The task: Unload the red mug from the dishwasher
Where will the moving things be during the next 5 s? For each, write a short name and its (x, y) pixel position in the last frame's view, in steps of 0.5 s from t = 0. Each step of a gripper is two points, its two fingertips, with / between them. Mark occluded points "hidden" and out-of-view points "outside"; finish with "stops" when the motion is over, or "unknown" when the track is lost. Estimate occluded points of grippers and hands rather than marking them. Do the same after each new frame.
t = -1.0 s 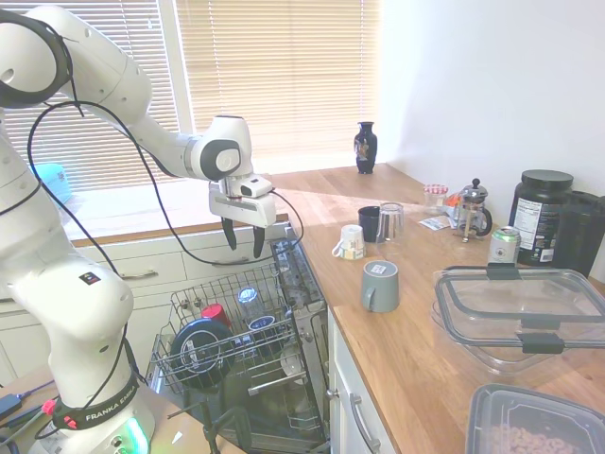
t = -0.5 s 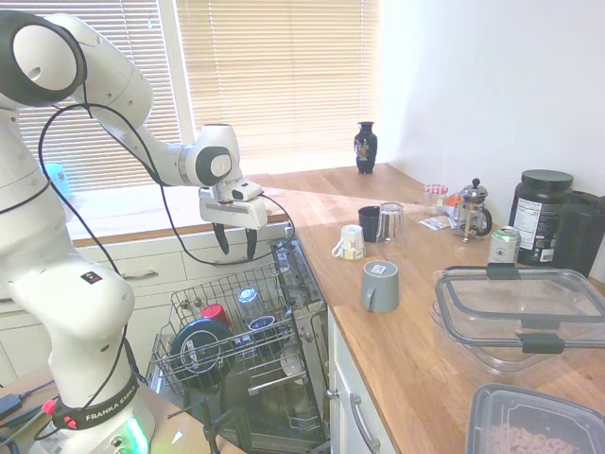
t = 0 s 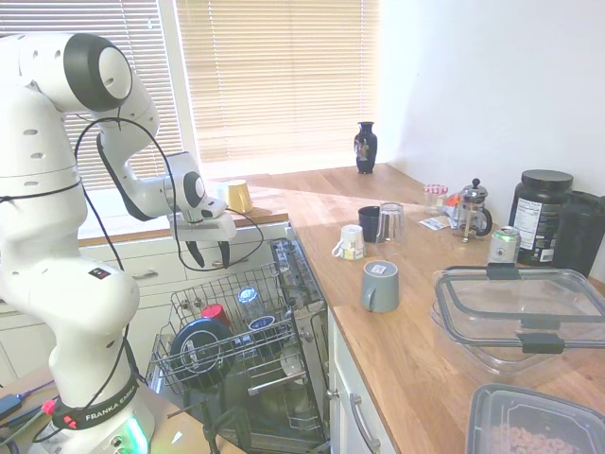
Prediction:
gripper: (227, 265)/(205, 264) (230, 278)/(209, 281) (232, 293)/(210, 298) (230, 309)/(208, 316) (228, 314)/(206, 322) (232, 318)/(211, 326) (232, 317)/(211, 325) (233, 318)/(214, 324) (237, 320)/(219, 326) (228, 321)/(218, 324) (217, 323)/(216, 324)

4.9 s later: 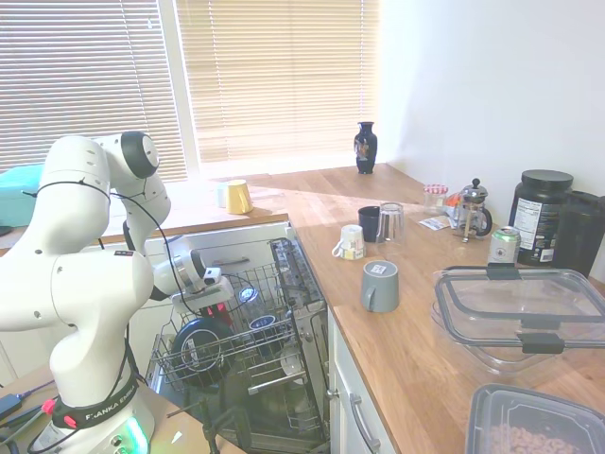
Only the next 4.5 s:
red mug: (217, 317) (215, 309) (220, 279) (234, 242) (263, 228) (292, 215) (311, 208) (317, 212) (323, 217) (326, 219)
gripper: (219, 323)/(214, 325) (215, 314)/(214, 315) (223, 282)/(222, 283) (240, 238)/(238, 238) (268, 210)/(267, 211) (293, 207)/(292, 207) (317, 218)/(316, 218) (324, 224)/(322, 225) (325, 226)/(324, 226) (322, 218)/(314, 219)

